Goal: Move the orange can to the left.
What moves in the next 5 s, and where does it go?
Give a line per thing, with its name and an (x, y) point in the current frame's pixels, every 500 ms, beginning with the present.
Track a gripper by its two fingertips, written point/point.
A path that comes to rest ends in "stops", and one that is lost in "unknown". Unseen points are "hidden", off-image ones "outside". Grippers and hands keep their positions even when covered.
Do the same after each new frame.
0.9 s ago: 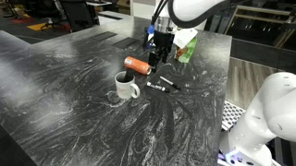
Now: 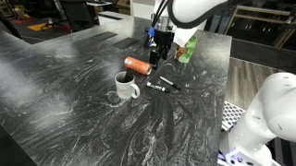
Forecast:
orange can: (137, 65) (137, 65) (137, 65) (137, 65) (137, 66) (137, 66) (135, 67) (132, 68) (128, 70) (124, 72) (123, 72)
gripper: (163, 59)/(155, 69) (154, 54)/(146, 62) (148, 59)/(141, 66) (143, 58)/(135, 66) (143, 60)/(135, 67) (144, 62)/(136, 70) (150, 65)/(141, 72) (147, 70)/(139, 78) (146, 73)/(141, 83) (148, 70)/(141, 79) (149, 66)/(142, 76)

